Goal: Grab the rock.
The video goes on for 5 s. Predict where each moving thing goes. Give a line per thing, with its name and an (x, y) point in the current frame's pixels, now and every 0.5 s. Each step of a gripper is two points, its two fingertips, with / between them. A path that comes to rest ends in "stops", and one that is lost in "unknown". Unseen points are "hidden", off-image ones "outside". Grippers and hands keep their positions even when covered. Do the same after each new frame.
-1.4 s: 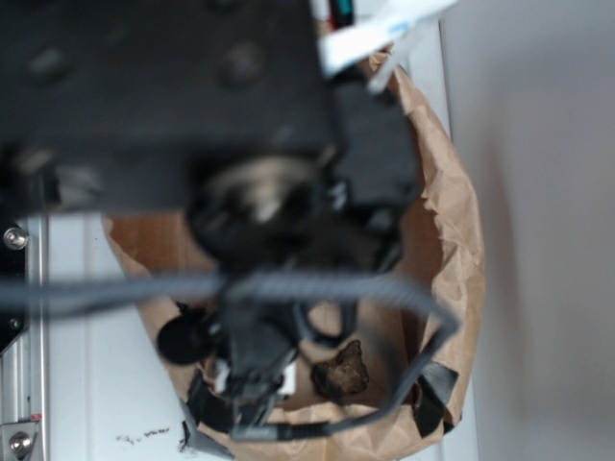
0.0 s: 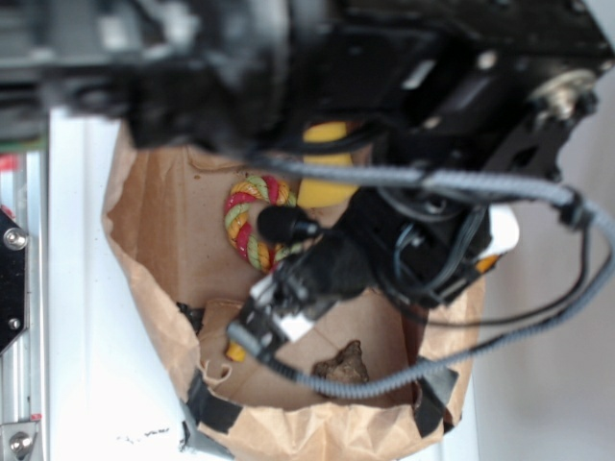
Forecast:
black robot gripper: (351, 283)/(423, 226) (320, 274)/(399, 238) (267, 293)/(348, 270) (242, 311)/(323, 289) (258, 324)/(339, 299) (274, 337)/(354, 308) (277, 344)/(356, 312) (283, 356)/(361, 319) (296, 365)/(372, 326) (317, 367)/(391, 327) (303, 357)/(377, 320)

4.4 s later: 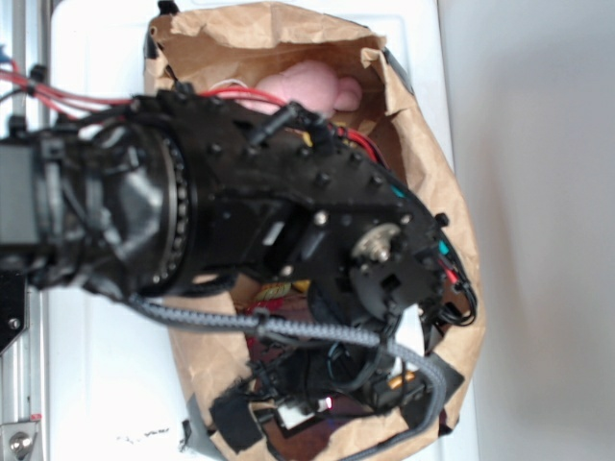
black robot gripper: (312, 370)/(386, 328) (307, 359)/(382, 321) (283, 350)/(357, 315) (274, 349)/(347, 316) (288, 357)/(363, 324) (307, 360)/(380, 325) (304, 367)/(377, 332) (299, 372)/(372, 338) (304, 381)/(376, 347) (311, 392)/(381, 356) (317, 392)/(377, 361)

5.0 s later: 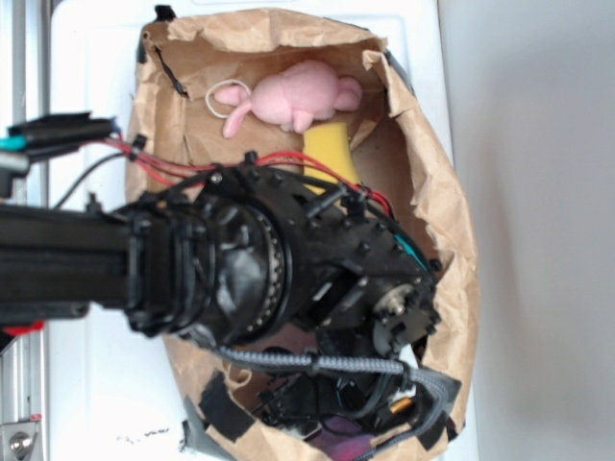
black robot gripper: (317, 392)/(377, 361) (317, 387)/(371, 360) (313, 384)/(363, 360) (310, 377)/(358, 353) (283, 341)/(334, 312) (298, 298)/(343, 257) (312, 255)/(351, 202) (304, 309)/(363, 262) (282, 360)/(356, 322) (283, 366)/(345, 344) (279, 370)/(332, 358)

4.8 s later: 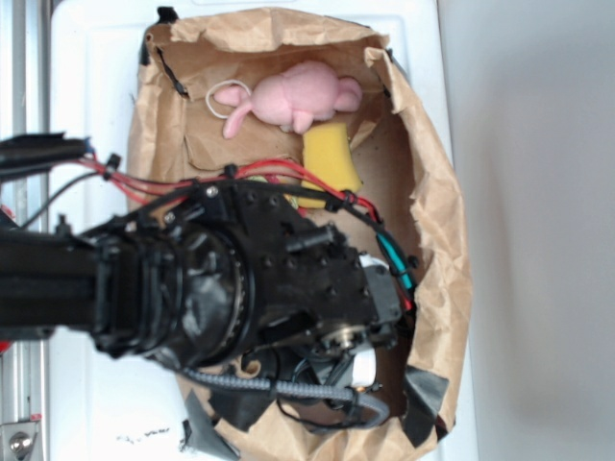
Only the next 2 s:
black robot gripper: (283, 370)/(338, 357) (271, 372)/(324, 360) (267, 352)/(312, 335) (273, 301)/(302, 267) (279, 250)/(293, 200)

